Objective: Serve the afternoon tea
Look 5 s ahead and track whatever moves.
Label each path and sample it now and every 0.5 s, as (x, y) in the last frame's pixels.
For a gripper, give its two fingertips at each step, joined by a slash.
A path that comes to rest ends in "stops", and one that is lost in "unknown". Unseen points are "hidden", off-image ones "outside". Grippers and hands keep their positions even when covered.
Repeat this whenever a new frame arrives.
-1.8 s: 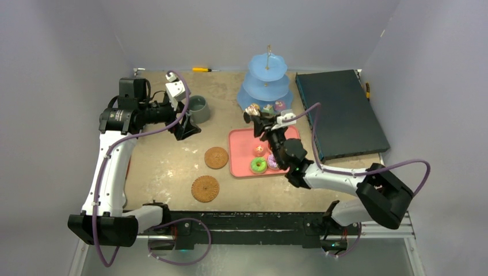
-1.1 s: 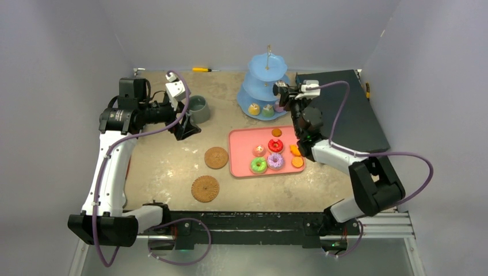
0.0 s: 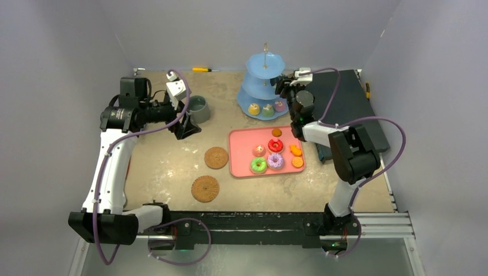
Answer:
red donut: (275, 145) (275, 145) (275, 145) (275, 145) (275, 145) (275, 143) (272, 105) (267, 92) stops
robot's left gripper: (191, 110)/(201, 129) (191, 110)/(201, 129) (191, 110)/(201, 129) (192, 110)/(202, 129) (191, 105)/(202, 124) (189, 105)/(201, 121) (183, 103)/(199, 118) (180, 103)/(197, 117) stops
robot's right gripper: (278, 77)/(290, 77) (279, 81)/(295, 81) (279, 102)/(294, 102) (277, 124)/(292, 124) (273, 136)/(288, 137) (276, 137)/(286, 138) (274, 100)/(284, 100) (269, 88)/(280, 88) (267, 86)/(279, 86) (269, 87)/(285, 87) (268, 115)/(284, 114)

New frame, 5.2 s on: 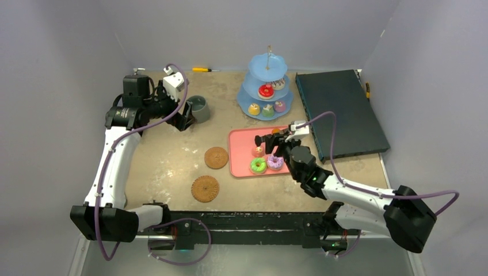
purple donut: (275, 161) (275, 161) (278, 159) (275, 160) (272, 160) (272, 160) (271, 152) (260, 114) (244, 86) (243, 82) (247, 80)
robot's right gripper: (265, 135)/(281, 133) (270, 144)/(285, 144) (276, 148)/(291, 150) (276, 149)/(292, 151) (273, 150)/(288, 151) (272, 150)/(287, 151) (274, 149)/(286, 149) (266, 110)/(278, 110) (243, 80)/(254, 79) (244, 81)/(255, 80) (247, 79)/(258, 79)

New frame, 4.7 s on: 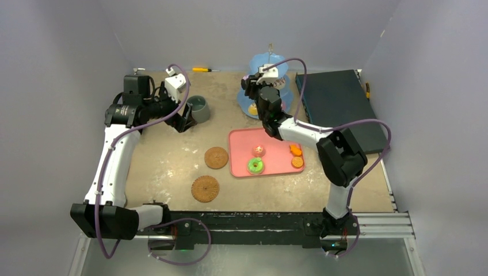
robot's left gripper: (181, 108)/(197, 122) (182, 108)/(197, 122) (182, 108)/(197, 122) (182, 108)/(197, 122) (182, 110)/(197, 124) (182, 110)/(197, 124) (182, 110)/(197, 124) (185, 106)/(199, 120) (223, 66)/(235, 80) (256, 55)/(267, 69) (264, 59)/(271, 69)
robot's right gripper: (248, 79)/(259, 78) (248, 78)/(259, 78) (251, 79)/(265, 81) (252, 84)/(267, 85) (249, 86)/(262, 87) (238, 91)/(251, 90) (242, 88)/(256, 87) (244, 91)/(258, 89) (260, 111)/(274, 109) (263, 112)/(277, 110) (267, 114)/(280, 112)

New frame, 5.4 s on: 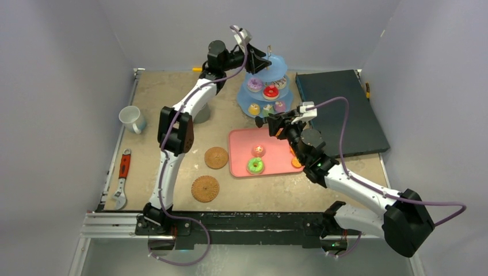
white striped donut: (279, 82) (279, 83) (280, 84) (276, 81) (266, 78) (258, 77) (253, 79) stops
red donut: (271, 91) (271, 92) (272, 93) (269, 91) (261, 88) (256, 87) (251, 89) stops
purple donut: (255, 84) (255, 84) (256, 85) (253, 85) (243, 85) (237, 87) (233, 90) stops
pink cupcake: (258, 150) (258, 150) (258, 150) (258, 150) (258, 150) (258, 150) (258, 150) (258, 150) (258, 150) (255, 146) (238, 132)
blue tiered cake stand: (266, 88) (267, 89) (267, 89) (264, 88) (254, 86) (247, 86) (241, 88) stops
yellow cupcake: (254, 109) (254, 109) (255, 110) (253, 110) (246, 109) (242, 110) (240, 113) (239, 114) (239, 114) (239, 114) hidden
green cupcake: (268, 111) (268, 111) (269, 111) (267, 111) (260, 107) (255, 105) (252, 107) stops
purple cupcake: (280, 106) (280, 106) (280, 107) (279, 106) (270, 100) (263, 98) (260, 98) stops
robot's left gripper: (267, 55)/(271, 62) (269, 61)/(272, 65) (272, 61)/(273, 62) (268, 60)/(269, 61) (257, 56)/(258, 57) (248, 58)/(249, 58) (237, 59)/(244, 62) (233, 53)/(253, 65) (198, 62)/(218, 72) (183, 75)/(204, 84) (180, 75)/(201, 84)
robot's right gripper: (269, 116)/(281, 115) (269, 118)/(282, 116) (270, 118)/(282, 117) (270, 118)/(282, 117) (269, 118)/(281, 116) (268, 118)/(280, 116) (268, 121)/(281, 119) (266, 125)/(280, 123) (258, 137)/(272, 134) (258, 141)/(268, 139) (230, 111)/(239, 109)

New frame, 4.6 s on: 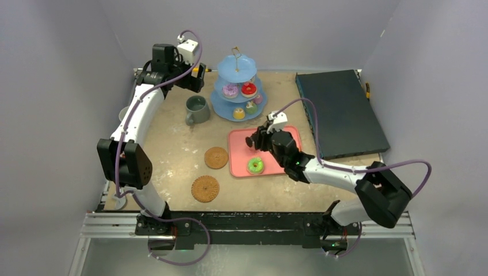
pink cupcake: (254, 143) (233, 128) (224, 116) (225, 112) (225, 113) (226, 113) (227, 111) stops
robot's left gripper: (183, 75)/(203, 84) (179, 74)/(200, 83) (178, 74)/(199, 83) (179, 75)/(200, 83) (180, 75)/(201, 83) (181, 75)/(201, 83) (181, 75)/(201, 83) (184, 74)/(203, 83) (217, 50)/(227, 63) (242, 50)/(245, 63) (245, 51)/(246, 58)
robot's right gripper: (253, 134)/(263, 132) (225, 111)/(233, 109) (224, 108)/(233, 107) (228, 102)/(238, 102) (228, 106)/(242, 106) (230, 109)/(242, 108) (225, 113)/(236, 111) (232, 117)/(243, 115) (244, 121)/(255, 119) (251, 123)/(262, 121) (254, 123)/(266, 121)

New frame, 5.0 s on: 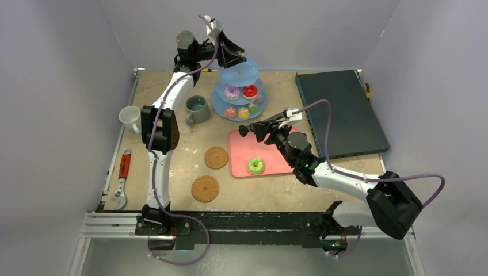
red donut: (250, 91) (249, 89) (250, 81) (251, 79) (246, 77) stops
purple donut: (232, 92) (232, 92) (239, 92) (245, 91) (243, 88) stops
green donut: (255, 165) (255, 165) (255, 165) (255, 165) (255, 165) (255, 165) (255, 166) (251, 160) (242, 143) (233, 126) (226, 114)
pink cupcake: (230, 112) (231, 113) (235, 114) (241, 114) stops
yellow cupcake: (243, 113) (244, 114) (248, 111) (252, 109) (251, 105) stops
green cupcake: (253, 108) (253, 108) (255, 103) (257, 100) (254, 96) (252, 95) (252, 95) (252, 95) hidden hidden hidden
robot's left gripper: (245, 51)/(247, 58) (244, 50)/(246, 57) (243, 49)/(244, 50) (250, 49)/(251, 50) (236, 46)/(238, 47) (218, 47)/(240, 57) (196, 58)/(218, 70) (171, 64)/(195, 74) stops
robot's right gripper: (254, 123)/(266, 121) (256, 122)/(267, 121) (257, 121)/(268, 120) (263, 121)/(274, 120) (266, 125)/(279, 124) (256, 146)/(268, 142) (257, 150)/(271, 146) (255, 155)/(271, 150) (256, 157)/(268, 153) (245, 136)/(256, 133) (227, 109)/(236, 107)

